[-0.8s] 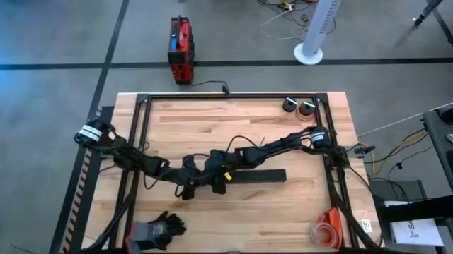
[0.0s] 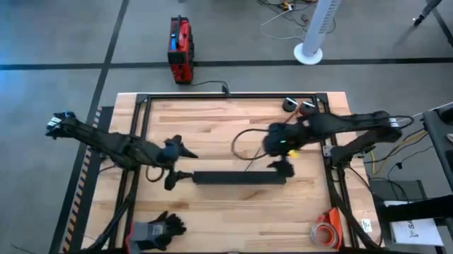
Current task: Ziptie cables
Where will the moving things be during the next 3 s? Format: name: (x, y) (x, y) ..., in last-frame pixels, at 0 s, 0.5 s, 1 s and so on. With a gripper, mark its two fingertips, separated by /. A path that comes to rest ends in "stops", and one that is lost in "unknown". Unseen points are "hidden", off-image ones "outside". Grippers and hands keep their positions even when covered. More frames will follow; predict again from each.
left gripper: (199, 157)/(195, 175) (190, 145)/(190, 161) (181, 134)/(185, 146) (175, 125)/(182, 135) (177, 128)/(183, 138) stops
right gripper: (263, 150)/(266, 167) (272, 148)/(274, 163) (281, 145)/(282, 160) (286, 143)/(288, 159) (282, 147)/(284, 164) stops

